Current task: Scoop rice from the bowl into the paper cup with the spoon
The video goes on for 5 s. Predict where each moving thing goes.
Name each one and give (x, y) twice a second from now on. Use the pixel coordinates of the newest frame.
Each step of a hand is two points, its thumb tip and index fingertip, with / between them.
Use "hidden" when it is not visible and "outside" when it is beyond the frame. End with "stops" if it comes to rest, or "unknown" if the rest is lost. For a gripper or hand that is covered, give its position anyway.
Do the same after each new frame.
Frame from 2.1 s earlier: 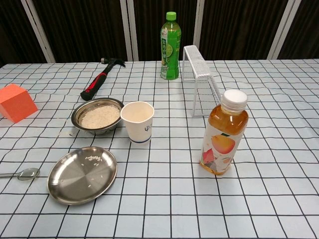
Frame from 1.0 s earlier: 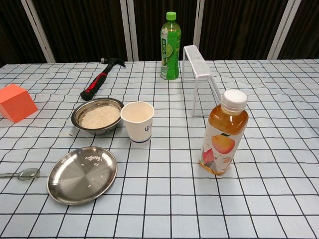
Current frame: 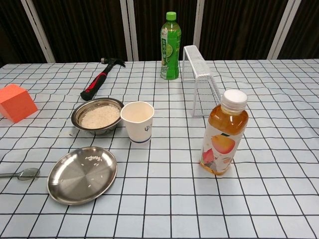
clear plastic spoon: (18, 175) (18, 175) (18, 174) (17, 175) (15, 174) (19, 154) (31, 118) (54, 104) (67, 101) (69, 103) (75, 105)
five-fingered robot hand: outside (0, 178)/(0, 168) (0, 178)/(0, 170) (0, 178)/(0, 171) (0, 175)/(0, 168) (1, 156)/(2, 149) (12, 120)/(15, 113) (36, 104)/(39, 98) (49, 97)/(53, 92) (52, 96)/(57, 92) (60, 98)/(65, 94)

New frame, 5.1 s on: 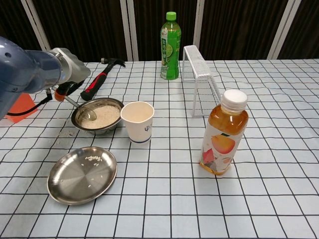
clear plastic spoon: (77, 105) (89, 111) (93, 115) (95, 116) (96, 114) (87, 108) (84, 96) (97, 93) (113, 96) (124, 91) (131, 87)
five-fingered robot hand: (61, 99)/(67, 95) (73, 106)/(80, 102) (78, 113)/(83, 108) (81, 117)/(85, 111) (79, 114)/(83, 109) (70, 108)/(73, 104) (66, 96)/(69, 92) (78, 92)/(81, 87) (93, 92)/(97, 87) (106, 81)/(112, 76) (117, 72)/(124, 67)

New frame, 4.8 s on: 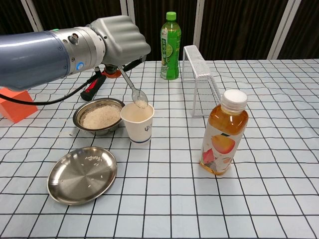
clear plastic spoon: (133, 88) (128, 85) (131, 83) (134, 84) (134, 84) (131, 86) (128, 87) (121, 79) (80, 93) (39, 140) (61, 164)
five-fingered robot hand: (118, 74)/(125, 69) (117, 68)/(124, 65) (123, 66)/(130, 63) (129, 68)/(136, 65) (132, 69)/(139, 66) (130, 72)/(137, 68) (126, 72)/(133, 68) (112, 65)/(119, 61) (62, 86)/(66, 80) (21, 137)/(25, 130) (42, 161)/(47, 155)

